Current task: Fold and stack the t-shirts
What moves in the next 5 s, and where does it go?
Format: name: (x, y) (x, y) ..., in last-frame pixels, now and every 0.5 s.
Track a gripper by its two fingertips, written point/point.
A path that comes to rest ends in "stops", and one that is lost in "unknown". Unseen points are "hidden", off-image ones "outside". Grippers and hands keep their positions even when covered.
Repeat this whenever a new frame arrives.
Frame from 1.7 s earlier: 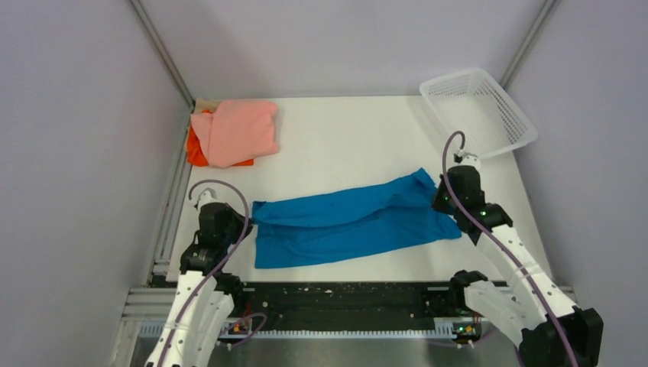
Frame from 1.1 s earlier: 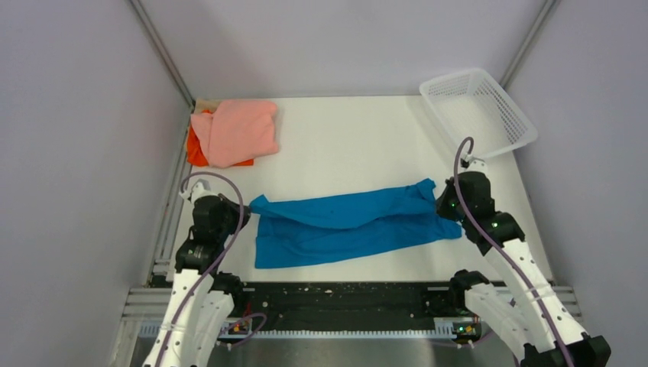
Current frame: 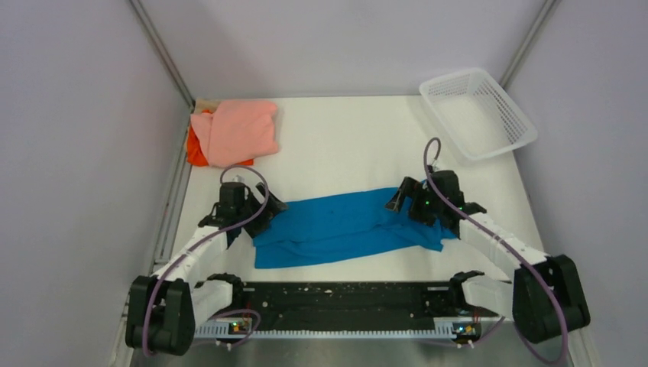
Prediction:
blue t-shirt: (350, 226) (347, 225) (346, 219) (343, 199) (344, 184) (346, 191) (347, 195) (347, 195) (347, 195) (349, 199) (348, 189)
robot's left gripper: (269, 224)/(287, 207) (267, 221)/(286, 204) (272, 216)/(289, 200) (292, 211)/(309, 197) (310, 240)/(329, 230) (350, 266)/(371, 266) (317, 249)/(343, 249) (298, 260)/(318, 258) (314, 264)/(320, 263) (321, 268)/(321, 268) (327, 256)/(327, 256)
robot's right gripper: (386, 206)/(408, 215) (373, 256)/(396, 254) (381, 233)/(409, 235) (359, 166)/(381, 175) (344, 137)/(366, 138) (332, 124)/(353, 121) (349, 99)/(375, 92) (365, 207)/(390, 204) (372, 264)/(388, 261) (383, 274)/(384, 274) (374, 248)/(374, 248)

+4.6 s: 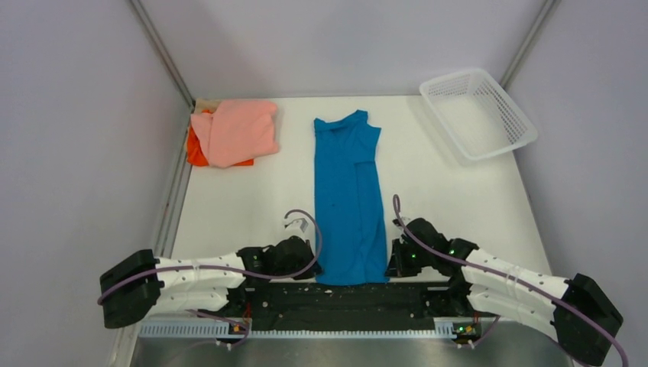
blue t-shirt: (349, 200) (348, 188) (348, 180) (348, 173) (348, 167) stops
robot's left gripper: (323, 270)/(323, 270) (327, 246)/(327, 246) (318, 196)/(318, 196) (315, 180)/(315, 180) (307, 179)/(319, 175) (301, 188)/(325, 179) (296, 215)/(319, 210) (290, 222)/(312, 217) (286, 222)/(308, 216) (289, 224)/(312, 219) (308, 229)/(329, 226)
robot's right gripper: (385, 275)/(385, 275) (373, 237)/(373, 237) (378, 192)/(378, 192) (376, 171)/(377, 171) (369, 165)/(377, 166) (369, 165)/(393, 166) (346, 198)/(368, 194) (338, 201)/(359, 196) (326, 163)/(348, 160) (345, 119)/(368, 120) (368, 189)/(390, 189)

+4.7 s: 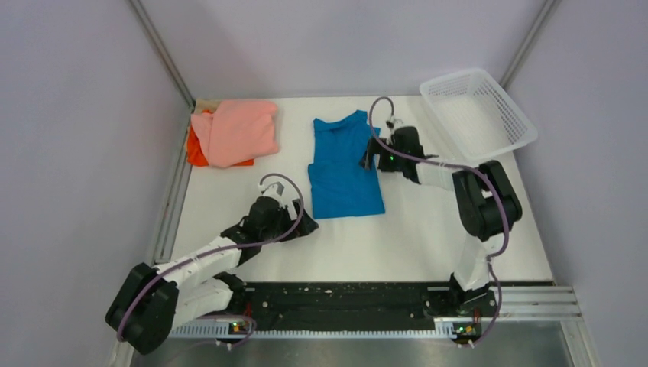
blue t-shirt: (346, 167) (346, 167) (345, 166) (343, 166) (343, 167) (343, 169) (342, 173) (341, 181) (339, 188) (341, 197) (345, 195)
robot's left gripper: (295, 231)/(317, 225) (319, 224)/(333, 222) (316, 218)/(327, 216) (310, 210)/(317, 208) (316, 209)/(316, 209) (317, 210)/(317, 210) (314, 216)/(314, 216) (320, 219)/(320, 219) (314, 234)/(314, 234) (310, 239)/(310, 239) (310, 208)/(310, 208)
robot's right gripper: (359, 163)/(381, 163) (369, 200)/(390, 200) (370, 205)/(390, 205) (370, 207)/(390, 207) (371, 214)/(390, 214) (375, 217)/(376, 217) (376, 213)/(376, 213) (375, 213)/(378, 213) (369, 225)/(378, 224) (366, 244)/(366, 244) (370, 213)/(370, 213)

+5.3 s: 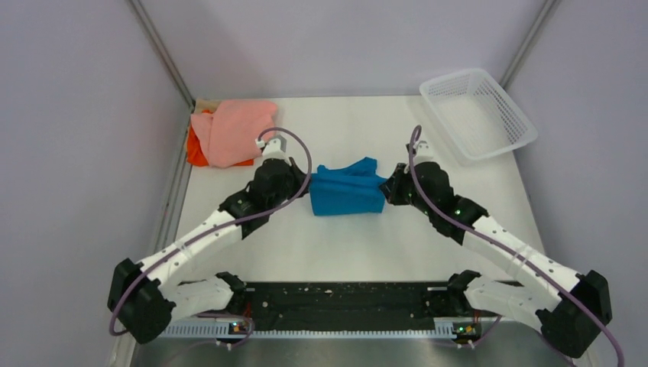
blue t-shirt: (347, 189) (349, 184) (351, 179) (352, 176) (352, 176) (351, 173) (345, 179) (344, 179) (344, 179) (335, 174) (288, 168)
robot's left gripper: (309, 178)/(309, 178) (311, 158)/(311, 158) (311, 151)/(317, 148) (304, 147)/(325, 137) (333, 167)/(353, 160) (331, 164)/(351, 156) (317, 174)/(339, 167) (294, 181)/(317, 173) (309, 191)/(326, 182) (324, 176)/(324, 176) (266, 162)/(267, 162)
robot's right gripper: (382, 185)/(382, 185) (378, 167)/(378, 167) (378, 158)/(380, 158) (370, 140)/(391, 146) (358, 157)/(376, 162) (355, 154)/(371, 161) (366, 163)/(385, 168) (393, 162)/(416, 163) (413, 168)/(437, 173) (417, 169)/(442, 176) (417, 170)/(443, 178)

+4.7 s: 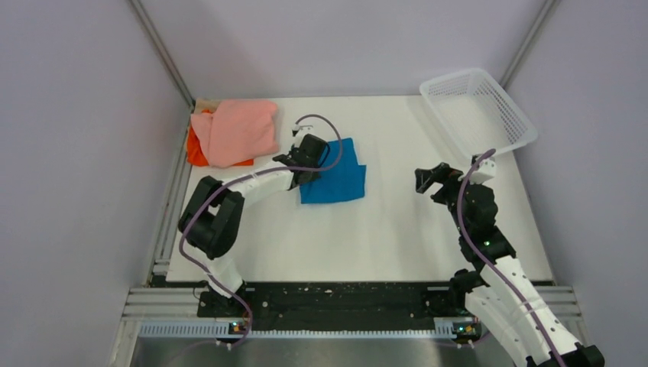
blue t-shirt: (332, 172) (267, 166) (265, 150) (248, 127) (231, 129) (218, 138) (212, 144) stops
robot's left gripper: (307, 173)/(308, 173) (252, 160)/(253, 160) (250, 143)/(251, 143) (234, 115)/(235, 115) (216, 122)/(217, 122) (196, 130)/(223, 122) (266, 146)/(294, 142) (286, 208)/(311, 209) (253, 217)/(279, 208) (210, 243)/(227, 218) (205, 247)/(222, 221)
robot's right gripper: (418, 169)/(444, 177) (417, 171)/(442, 178) (418, 170)/(444, 178) (420, 170)/(446, 178) (420, 170)/(447, 179) (419, 172)/(445, 181) (414, 173)/(440, 181) (405, 174)/(430, 179) (407, 172)/(432, 177) stops

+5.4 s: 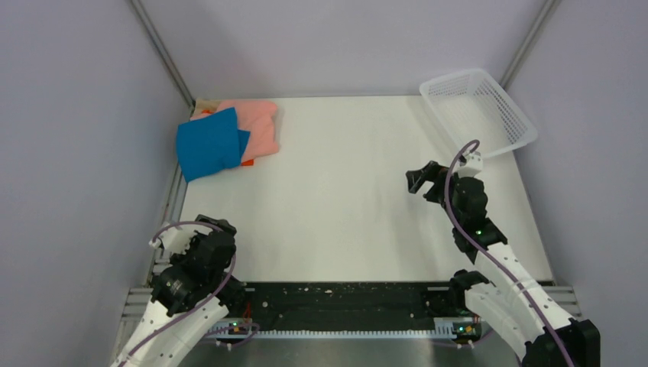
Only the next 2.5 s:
robot's left gripper: (205, 246)/(222, 221) (205, 246)/(222, 220) (205, 245)/(223, 220) (209, 244)/(226, 219) (212, 243)/(230, 219) (220, 234)/(240, 213)

